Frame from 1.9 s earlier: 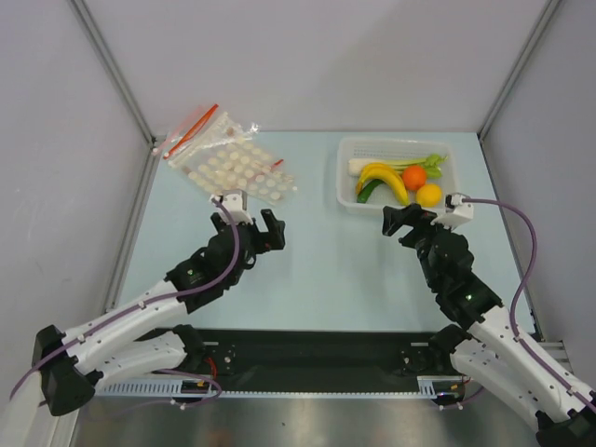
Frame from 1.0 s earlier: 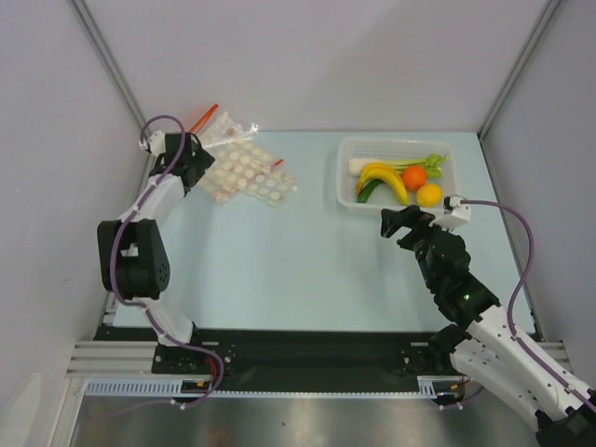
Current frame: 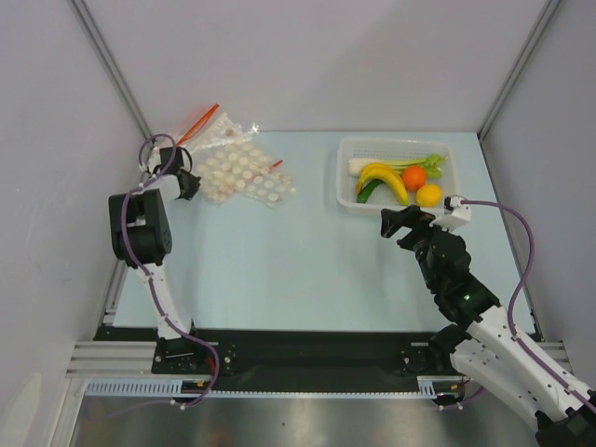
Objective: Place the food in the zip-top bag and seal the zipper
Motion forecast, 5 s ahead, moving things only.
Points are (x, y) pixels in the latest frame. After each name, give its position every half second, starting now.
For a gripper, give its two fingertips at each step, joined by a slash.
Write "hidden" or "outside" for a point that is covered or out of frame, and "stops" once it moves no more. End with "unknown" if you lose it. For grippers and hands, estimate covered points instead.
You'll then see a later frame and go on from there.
clear dotted zip-top bag with white zipper: (222, 162) (219, 160) (209, 170) (188, 190) (182, 196) (182, 196) (182, 196) (182, 196) (182, 196) (181, 198) (189, 207)
robot's left gripper: (197, 190)/(197, 190) (174, 158)/(174, 158) (152, 138)/(152, 138) (160, 135)/(182, 114) (187, 168)/(215, 155) (208, 179)/(237, 180) (209, 196)/(235, 202) (214, 203)/(235, 208) (216, 210)/(229, 213) (219, 216)/(219, 216) (217, 174)/(217, 174)

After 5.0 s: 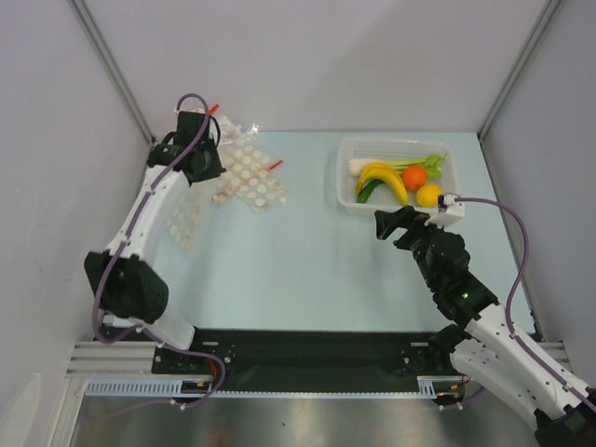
clear dotted zip-top bag with white zipper: (189, 207) (296, 247) (305, 254) (303, 255) (301, 254) (296, 251) (298, 256) (314, 246) (344, 236) (347, 244) (346, 244)
robot's left gripper: (217, 173)/(217, 173) (336, 222)/(336, 222) (344, 259)/(344, 259) (327, 243)/(327, 243) (313, 240)/(313, 240) (293, 230)/(293, 230) (294, 236)/(294, 236) (279, 221)/(296, 228) (280, 221)/(312, 236) (303, 229)/(328, 253) (323, 240)/(336, 257)
robot's right gripper: (378, 211)/(406, 217) (378, 212)/(407, 216) (388, 214)/(417, 219) (360, 223)/(384, 219) (350, 238)/(372, 225) (341, 250)/(357, 229) (327, 268)/(333, 253) (331, 246)/(331, 246) (348, 225)/(348, 225) stops

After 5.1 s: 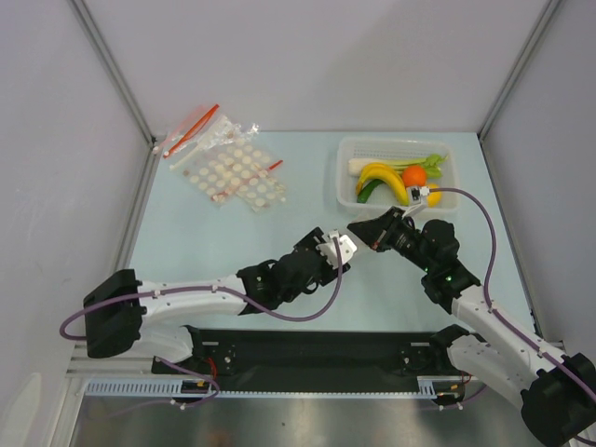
clear dotted zip-top bag with white zipper: (346, 244) (343, 244) (344, 244) (344, 244) (343, 242) (340, 232) (336, 222) (332, 225) (325, 222) (311, 229) (304, 238)
robot's left gripper: (322, 238)/(338, 258) (326, 240)/(337, 253) (325, 239)/(338, 255) (323, 241)/(336, 256) (326, 243)/(330, 248) (319, 238)/(319, 238) (325, 239)/(325, 239) (324, 241)/(324, 241) (308, 231)/(308, 231) (290, 222)/(290, 222) (300, 236)/(300, 236)
robot's right gripper: (349, 225)/(349, 225) (349, 225)/(349, 225) (349, 225)/(349, 225) (349, 225)/(349, 225) (349, 224)/(349, 224) (348, 221)/(358, 221) (327, 241)/(335, 235) (327, 238)/(327, 238) (338, 232)/(338, 232) (325, 236)/(325, 236) (324, 236)/(324, 236)

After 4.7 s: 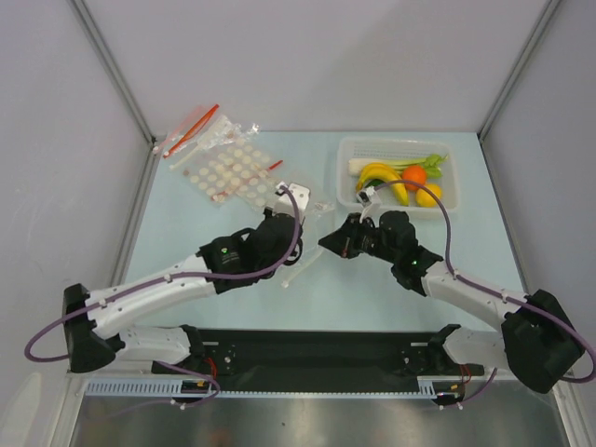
clear dotted zip-top bag with white zipper: (303, 233) (305, 240) (302, 237) (300, 242) (300, 235) (299, 239) (302, 246) (302, 241) (304, 239) (309, 244) (306, 247)
robot's left gripper: (291, 225)/(291, 225) (301, 234)/(301, 234) (311, 219)/(311, 219) (303, 233)/(303, 233) (306, 229)/(306, 229) (309, 232)/(309, 232) (315, 238)/(315, 238) (298, 227)/(298, 227) (295, 227)/(296, 227) (294, 231)/(306, 234) (301, 234)/(301, 234)
robot's right gripper: (320, 240)/(320, 240) (332, 239)/(332, 239) (343, 236)/(343, 236) (325, 243)/(333, 242) (315, 245)/(324, 243) (318, 240)/(328, 237) (323, 240)/(328, 239) (338, 238)/(338, 238) (337, 235)/(337, 235) (335, 236)/(335, 236) (333, 238)/(334, 238)

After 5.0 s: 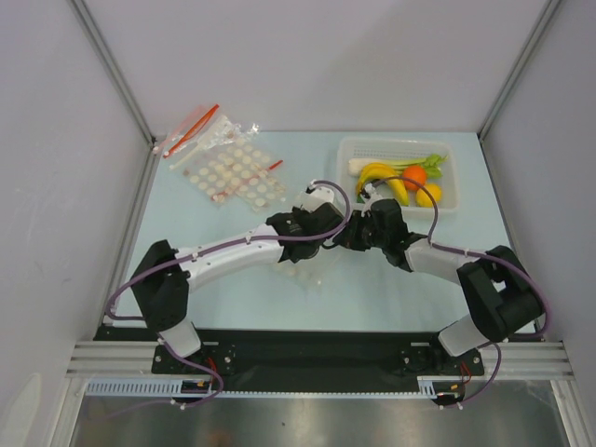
clear dotted zip-top bag with white zipper: (305, 247) (298, 238) (296, 235) (279, 234) stops
yellow banana bunch: (384, 179) (384, 179) (384, 179) (384, 179) (384, 179) (384, 179) (383, 179) (381, 178) (380, 174) (377, 172) (355, 182)
robot's left gripper: (299, 234)/(299, 234) (282, 226)/(282, 226) (279, 223)/(279, 223) (279, 227)/(279, 227) (278, 224)/(278, 224) (277, 222)/(277, 222) (276, 221)/(276, 221) (277, 221)/(277, 221) (277, 221)/(277, 221) (277, 221)/(277, 221) (282, 223)/(282, 223)
robot's right gripper: (333, 239)/(334, 239) (336, 238)/(341, 239) (324, 238)/(341, 239) (325, 234)/(344, 234) (355, 210)/(377, 211) (371, 170)/(399, 168) (376, 181)/(401, 174) (376, 179)/(396, 173) (391, 176)/(395, 176) (393, 174)/(398, 174) (369, 187)/(374, 186)

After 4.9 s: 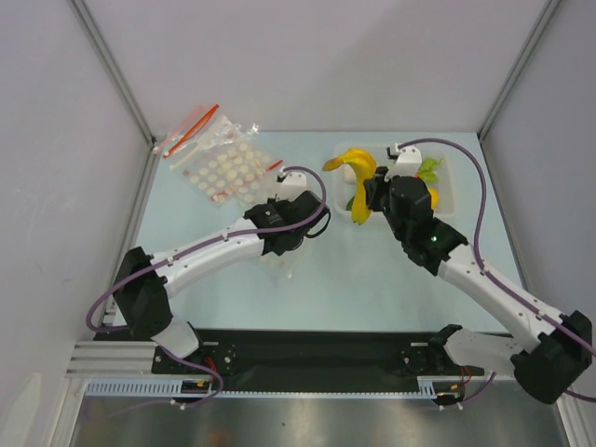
clear dotted zip-top bag with white zipper: (277, 229) (284, 236) (292, 243) (308, 244) (309, 239) (311, 238) (318, 237) (306, 232) (283, 220) (288, 228) (292, 231)
yellow banana bunch: (356, 180) (352, 199) (348, 209) (340, 213) (339, 214) (326, 237) (322, 246) (301, 244) (267, 236) (274, 243) (277, 244)
robot's left gripper: (280, 222)/(280, 222) (291, 230)/(291, 230) (304, 235)/(304, 235) (322, 233)/(322, 233) (323, 215)/(323, 215) (326, 215)/(326, 215) (326, 215)/(326, 215) (305, 211)/(305, 211) (274, 199)/(274, 199) (276, 206)/(276, 206) (277, 207)/(277, 207)
robot's right gripper: (370, 181)/(375, 181) (361, 209)/(365, 208) (361, 211)/(365, 209) (348, 217)/(352, 216) (354, 215)/(359, 214) (339, 218)/(356, 212) (333, 218)/(355, 211) (337, 210)/(360, 206) (367, 192)/(389, 195) (378, 178)/(401, 192) (388, 156)/(414, 172)

